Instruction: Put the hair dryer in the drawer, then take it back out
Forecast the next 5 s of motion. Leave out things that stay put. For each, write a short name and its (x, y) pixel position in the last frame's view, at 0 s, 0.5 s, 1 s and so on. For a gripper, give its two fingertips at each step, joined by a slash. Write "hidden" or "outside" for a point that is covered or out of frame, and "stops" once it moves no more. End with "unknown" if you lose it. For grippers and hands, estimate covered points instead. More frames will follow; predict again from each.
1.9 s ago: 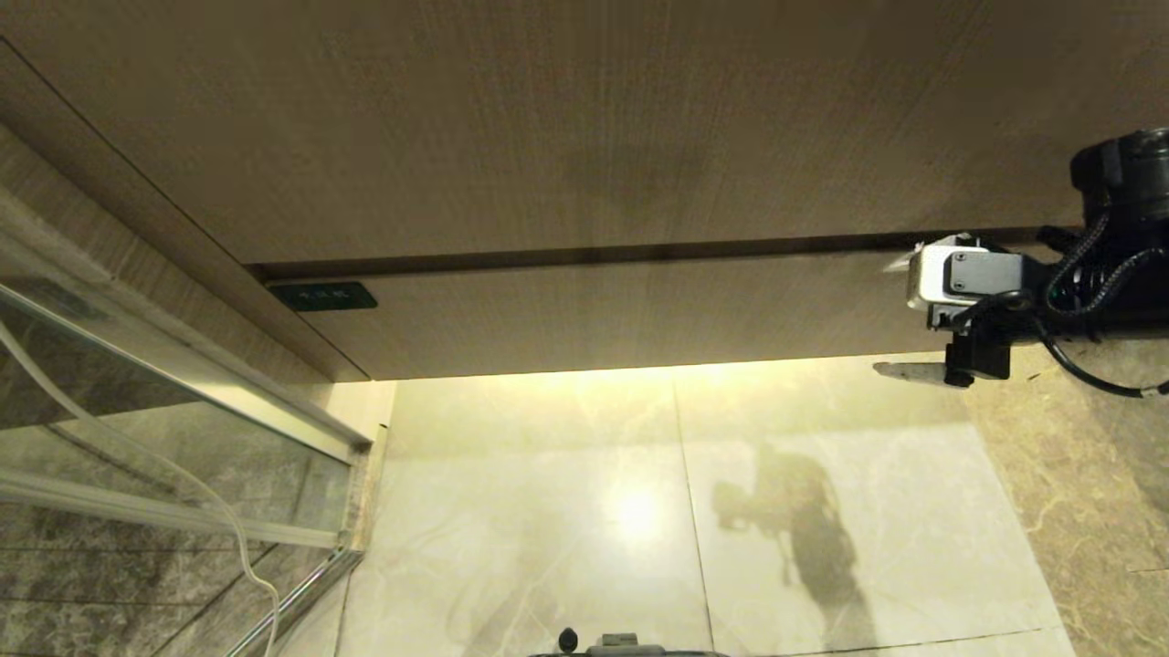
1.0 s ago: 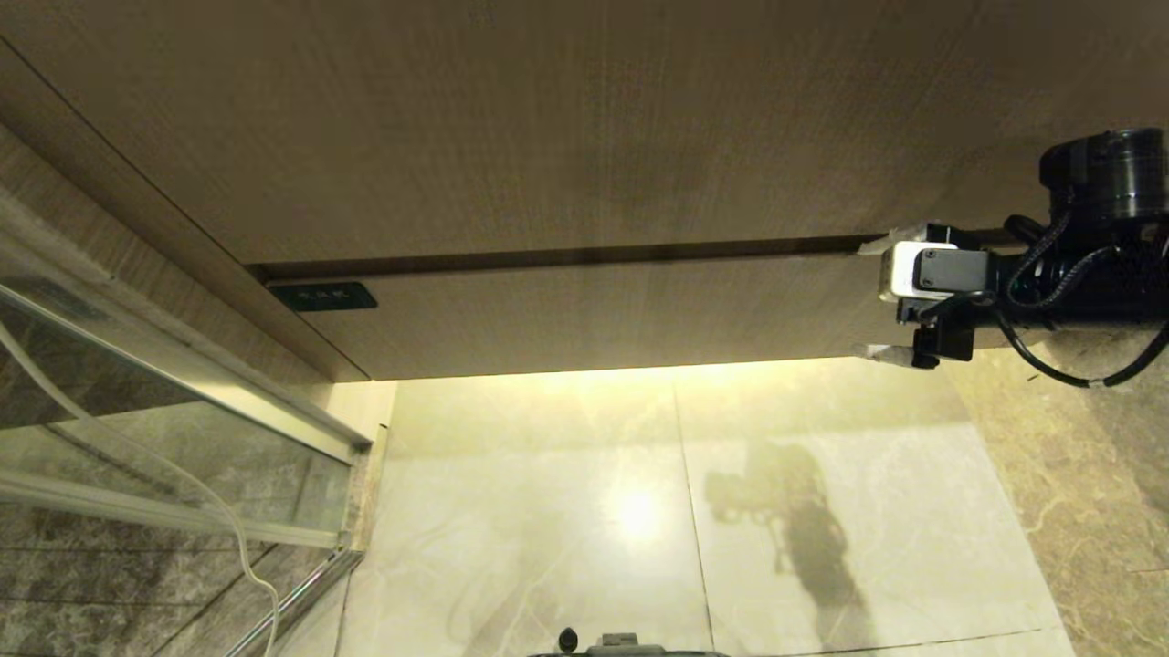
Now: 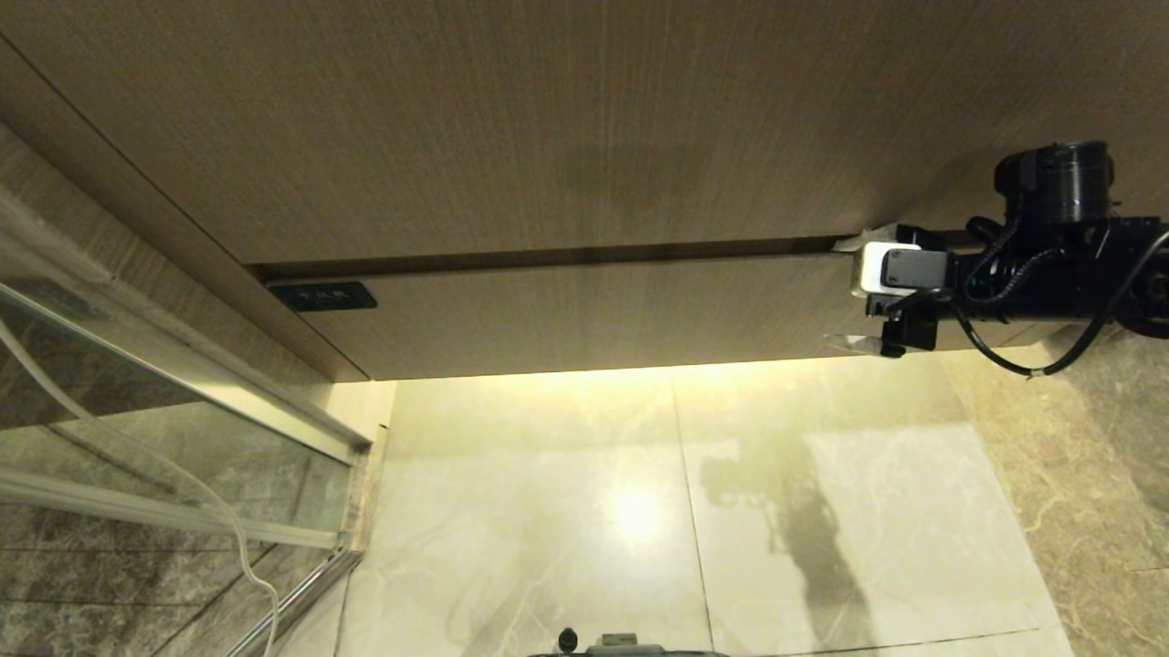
wooden drawer: (685, 310) (696, 338) (707, 367) (706, 362) (705, 357) (706, 360) (709, 369) (712, 384) (715, 401) (718, 418) (719, 429)
white hair dryer: hidden hidden (953, 307) (950, 299) (948, 295) (950, 297) (953, 307) (961, 326) (975, 351) (988, 375) (994, 387)
robot's right gripper: (820, 350)/(828, 261) (856, 398)/(854, 311) (874, 427)/(869, 339) (903, 440)/(901, 342) (1031, 518)/(1049, 380) (1122, 534)/outside outside outside (1085, 335)/(1087, 334) (1032, 364)/(1034, 363) (1019, 392)/(1061, 375)

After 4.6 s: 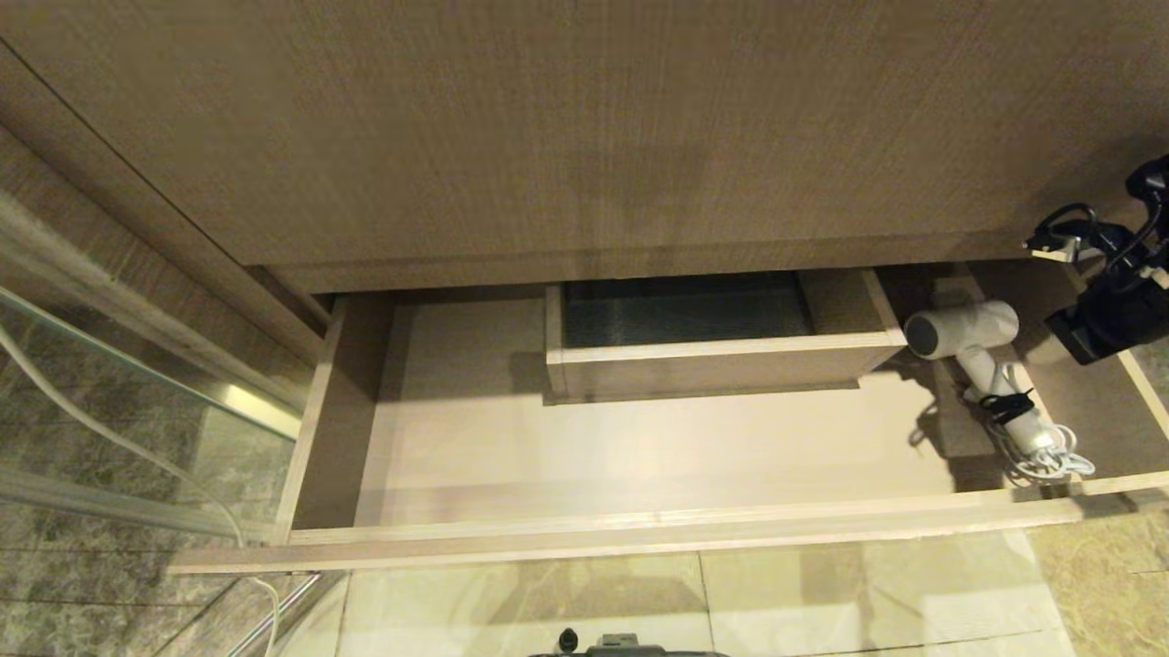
wooden drawer: (718, 422) (719, 431) (720, 440) stops
white hair dryer: (990, 380) (995, 389) (1000, 398) (1000, 399) (1000, 398) (1005, 395) (1020, 389) (1055, 391) (1091, 379) (1136, 325) hidden
robot's right gripper: (1029, 370)/(1042, 365) (1013, 394)/(1059, 376) (976, 403)/(1032, 384) (945, 402)/(1004, 384) (935, 406)/(994, 386) (946, 397)/(980, 386) (970, 389)/(991, 382) (1004, 393)/(1027, 385) (1035, 384)/(1060, 374) (1087, 324)/(1118, 310) outside

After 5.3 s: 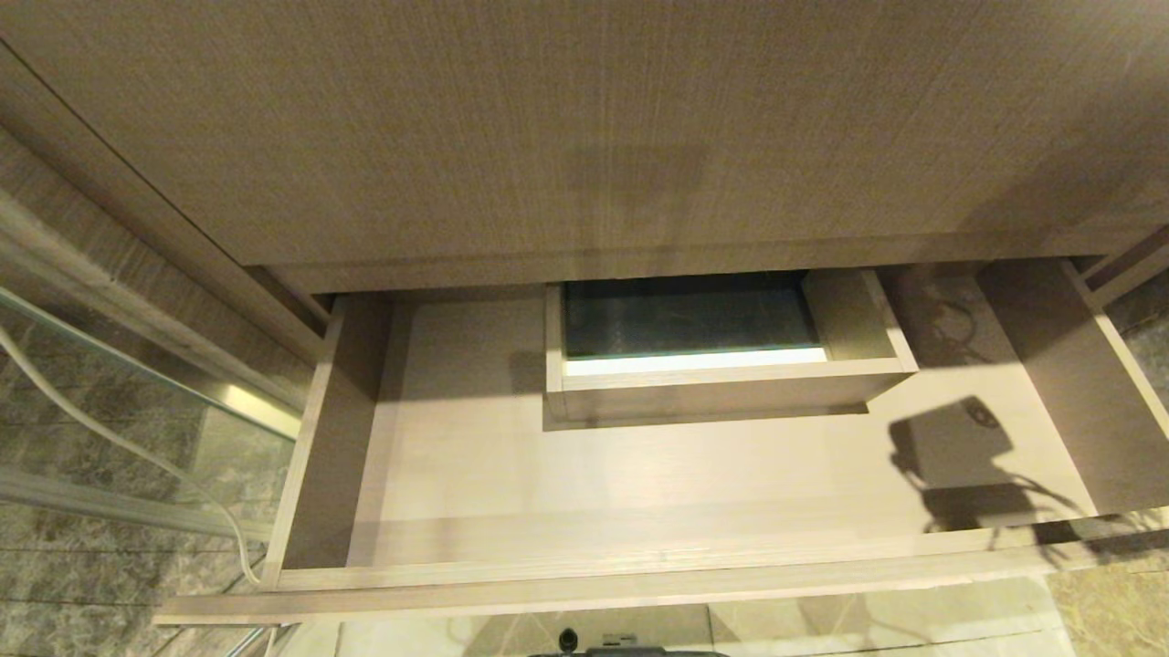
wooden drawer: (720, 445) (720, 445) (719, 446) (715, 454) (709, 463) (706, 467) (700, 473) (694, 484) (689, 494) (688, 506) (693, 537)

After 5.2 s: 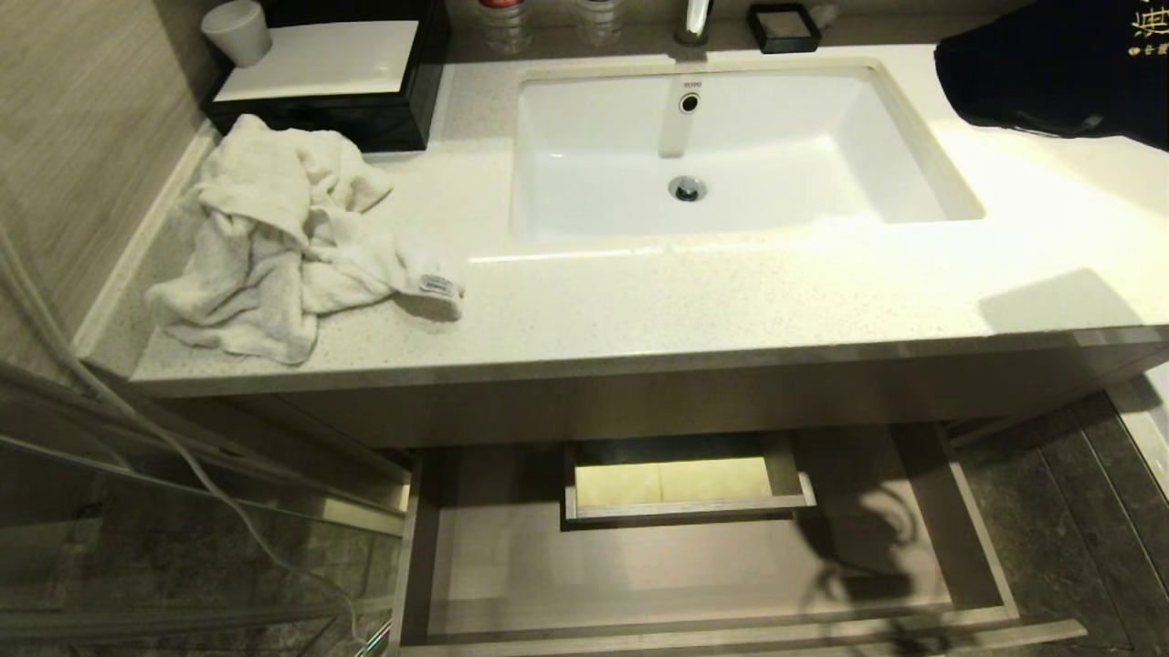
wooden drawer: (696, 555) (700, 582) (700, 582) (700, 582) (700, 582) (697, 568) (693, 551) (691, 536) (695, 524) (699, 511) (705, 501)
white hair dryer: hidden hidden (1160, 142) (1121, 180) (1105, 183) (1089, 169) (1072, 154) (1065, 132) (1092, 81) (1120, 29) hidden
robot's right gripper: outside outside (1145, 177)/outside (1108, 208)/(1144, 186) (1101, 201)/(1162, 161) outside outside outside outside outside outside

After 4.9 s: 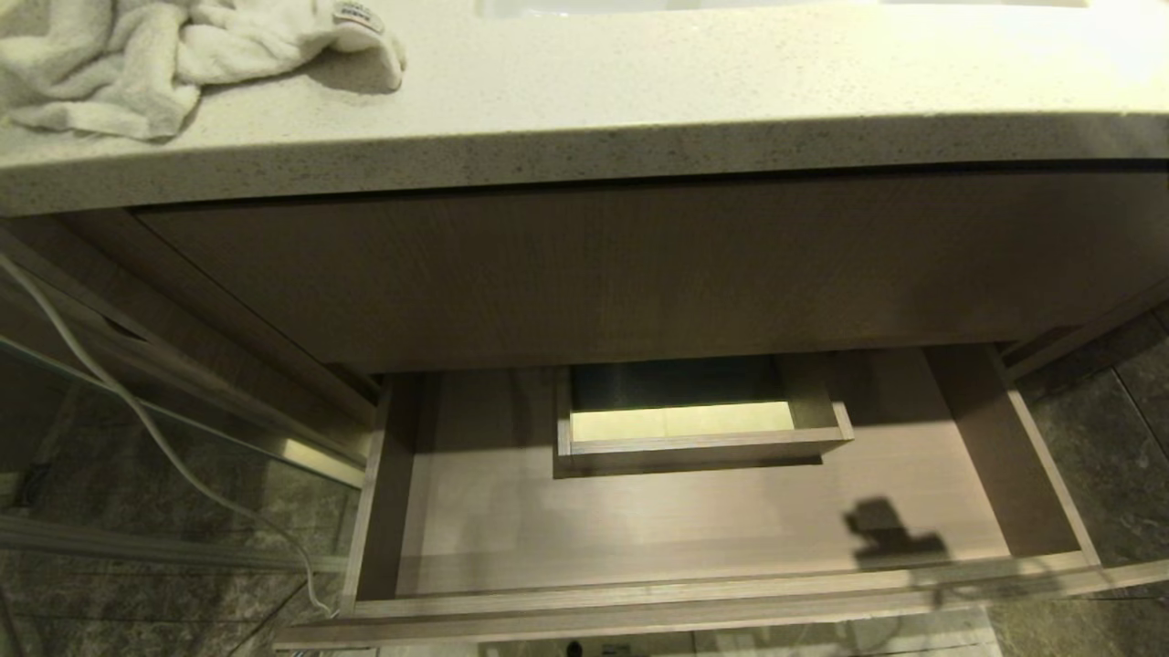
wooden drawer: (705, 502) (707, 498) (714, 487) (716, 485) (717, 482) (718, 480) (718, 480) (718, 480) (717, 472) (715, 446) (712, 405)
robot's right gripper: outside outside outside outside outside outside outside outside (1145, 619)/(1147, 618) (1105, 543)/(1107, 542) (1051, 389)/(1053, 388)

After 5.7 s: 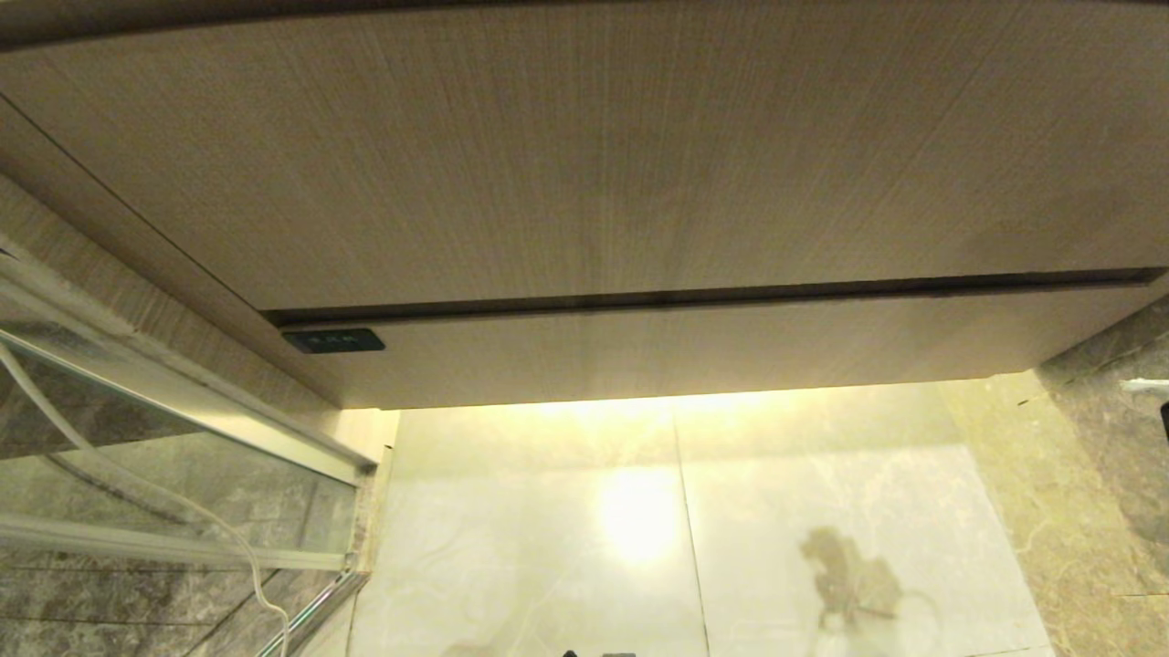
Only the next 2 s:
robot's right gripper: (1115, 399)/(1118, 398) outside outside outside outside

